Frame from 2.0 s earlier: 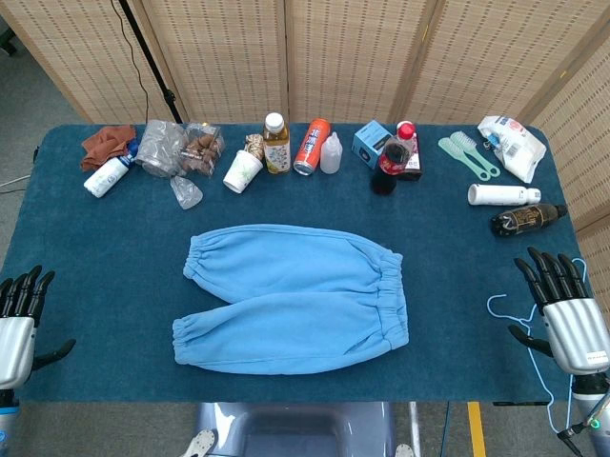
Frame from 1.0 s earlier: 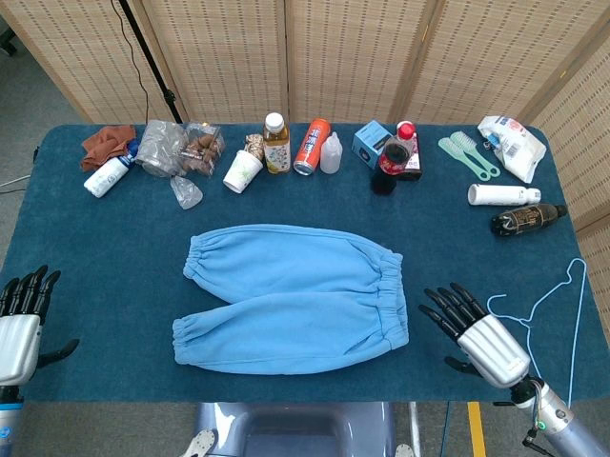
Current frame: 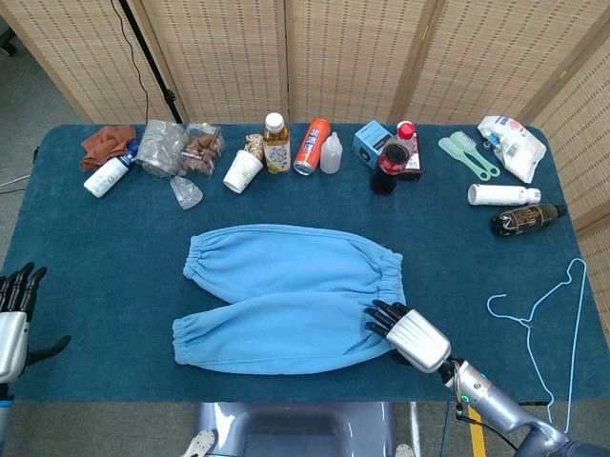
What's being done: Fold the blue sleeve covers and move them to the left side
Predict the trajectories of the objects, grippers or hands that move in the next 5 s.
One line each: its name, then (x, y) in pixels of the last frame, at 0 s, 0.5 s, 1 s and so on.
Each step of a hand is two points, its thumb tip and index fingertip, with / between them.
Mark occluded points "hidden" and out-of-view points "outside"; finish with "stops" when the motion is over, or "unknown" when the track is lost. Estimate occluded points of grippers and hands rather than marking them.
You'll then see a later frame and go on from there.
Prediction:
light blue fabric garment: (292, 299) (292, 299) (292, 298) (292, 297) (293, 297) (293, 296) (295, 293) (295, 289) (295, 281) (296, 275) (296, 272)
left robot hand: (70, 337)/(45, 268) (84, 338)/(67, 269) (124, 350)/(126, 286) (170, 369)/(191, 317) (186, 373)/(212, 332) (191, 367)/(214, 337) (197, 351)/(208, 340) (193, 335)/(199, 325) (181, 306)/(188, 295) (184, 273)/(190, 261) (192, 250)/(196, 237)
right robot hand: (393, 355)/(366, 325) (384, 355)/(374, 342) (384, 351)/(380, 341) (386, 347)/(384, 336) (387, 343)/(386, 333) (388, 341)/(387, 332) (389, 341)/(388, 332) (391, 341)/(392, 331) (386, 330)/(390, 321) (382, 293)/(386, 284) (376, 269)/(381, 261)

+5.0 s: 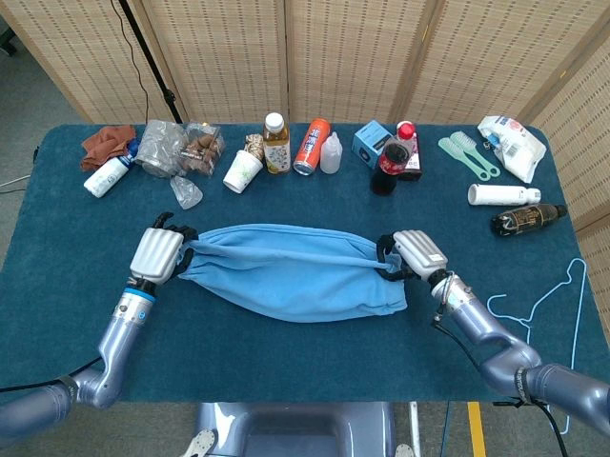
light blue fabric garment: (296, 272) (297, 269) (297, 269) (297, 269) (297, 269) (297, 269) (297, 269) (296, 268) (294, 269) (290, 269) (277, 268)
left robot hand: (192, 250)/(196, 237) (195, 237)/(200, 225) (200, 240)/(207, 202) (190, 253)/(195, 196) (142, 277)/(134, 211) (105, 296)/(84, 226) (94, 301)/(70, 230) (94, 301)/(70, 230) (94, 301)/(69, 231) (94, 301)/(67, 232) (91, 301)/(63, 232)
right robot hand: (376, 269)/(381, 261) (374, 258)/(378, 250) (381, 258)/(379, 212) (406, 265)/(392, 199) (424, 288)/(397, 234) (414, 307)/(377, 268) (394, 311)/(353, 281) (390, 304)/(353, 274) (388, 302)/(361, 279) (376, 303)/(352, 280) (339, 292)/(319, 268)

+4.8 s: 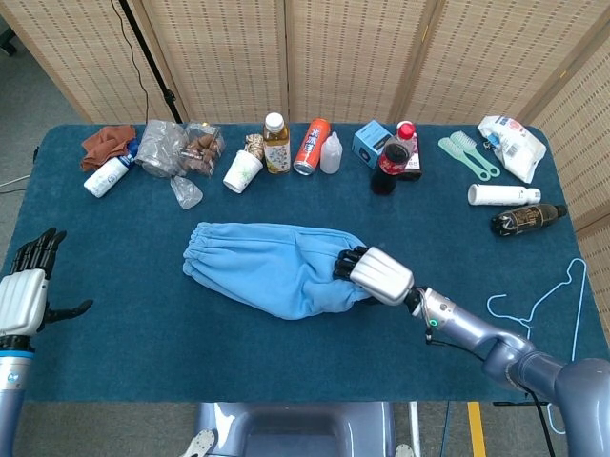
light blue fabric garment: (283, 269) (267, 266) (256, 262) (252, 261) stops
left robot hand: (92, 302)/(66, 232) (88, 300)/(60, 231) (85, 298)/(56, 229) (83, 296)/(54, 228) (88, 297)/(61, 228) (113, 293)/(97, 224) (166, 287)/(172, 218) (221, 288)/(249, 224) (233, 297)/(269, 239) (202, 295)/(231, 237) (209, 288)/(233, 232)
right robot hand: (356, 300)/(335, 276) (312, 280)/(295, 255) (270, 266)/(255, 241) (245, 265)/(227, 228) (243, 256)/(223, 198) (289, 237)/(274, 165) (389, 236)/(383, 161) (467, 262)/(474, 189) (501, 284)/(522, 215) (493, 296)/(517, 228) (495, 298)/(520, 231)

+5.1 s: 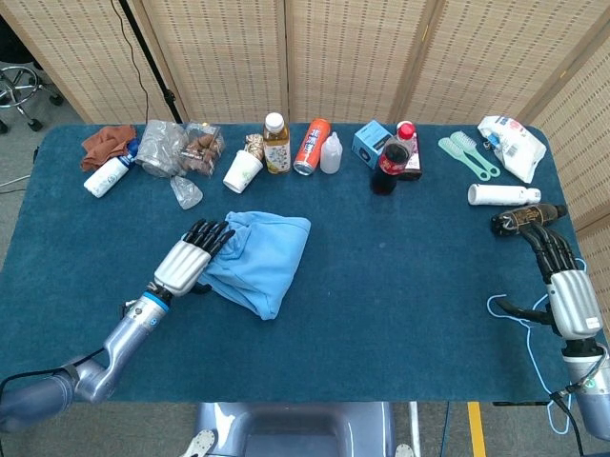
light blue fabric garment: (249, 261) (250, 261) (251, 260) (248, 259) (237, 256) (193, 252) (130, 256) (104, 264) (102, 268) stops
left robot hand: (211, 287)/(234, 231) (214, 285)/(238, 230) (215, 277)/(239, 230) (209, 271)/(233, 232) (199, 267)/(222, 227) (154, 267)/(174, 222) (90, 277)/(104, 229) (64, 293)/(77, 240) (63, 300)/(74, 248) (67, 305)/(69, 254) (71, 309)/(68, 254)
right robot hand: (496, 299)/(520, 231) (497, 300)/(522, 230) (498, 300)/(523, 232) (499, 300)/(523, 232) (499, 301)/(525, 232) (495, 302)/(520, 235) (490, 305)/(511, 237) (486, 307)/(506, 238) stops

